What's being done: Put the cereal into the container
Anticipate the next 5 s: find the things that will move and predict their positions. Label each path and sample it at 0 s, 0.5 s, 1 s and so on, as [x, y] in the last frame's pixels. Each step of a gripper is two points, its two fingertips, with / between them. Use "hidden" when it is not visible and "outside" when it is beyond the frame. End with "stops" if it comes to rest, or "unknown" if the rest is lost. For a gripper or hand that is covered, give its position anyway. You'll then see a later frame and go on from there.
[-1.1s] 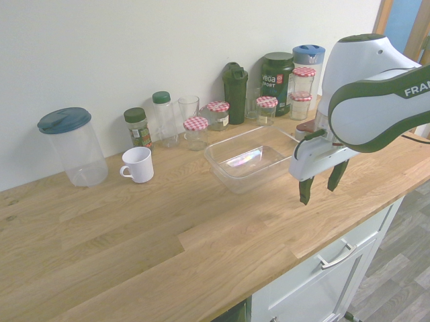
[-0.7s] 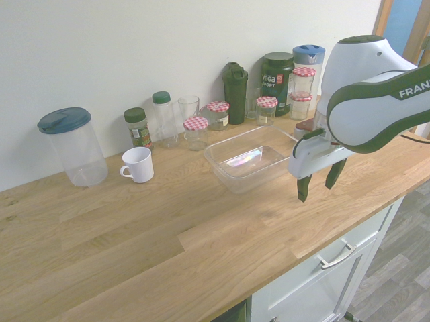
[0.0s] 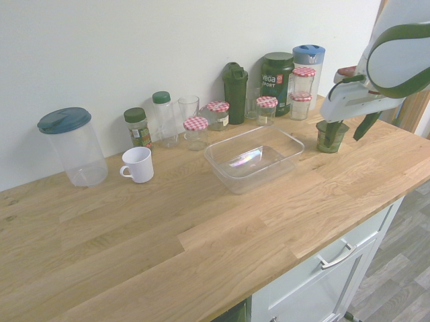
green cereal cup: [331, 136] [331, 136] [331, 136] [331, 136] [331, 136] [331, 135] [320, 115] [289, 111] [256, 138] [245, 152] [243, 153]
robot gripper: [327, 147]/[355, 140] [332, 148]/[358, 144] [329, 148]/[353, 145] [320, 148]/[344, 146] [320, 147]/[343, 146] [319, 146]/[341, 144] [307, 126]/[330, 123] [276, 123]/[300, 118] [247, 151]/[269, 144] [237, 166]/[259, 158] [234, 167]/[256, 160]

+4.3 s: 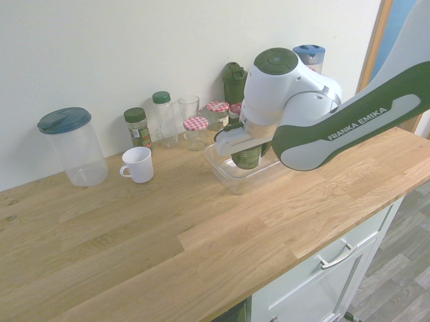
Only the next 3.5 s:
green cereal cup: [247, 151] [244, 152] [241, 154] stops
robot gripper: [238, 165]/[260, 157] [235, 166]/[257, 159] [232, 168]/[254, 161] [230, 169]/[252, 163] [229, 170]/[255, 162] [238, 161]/[266, 153] [262, 155]/[291, 146] [296, 156]/[326, 144]

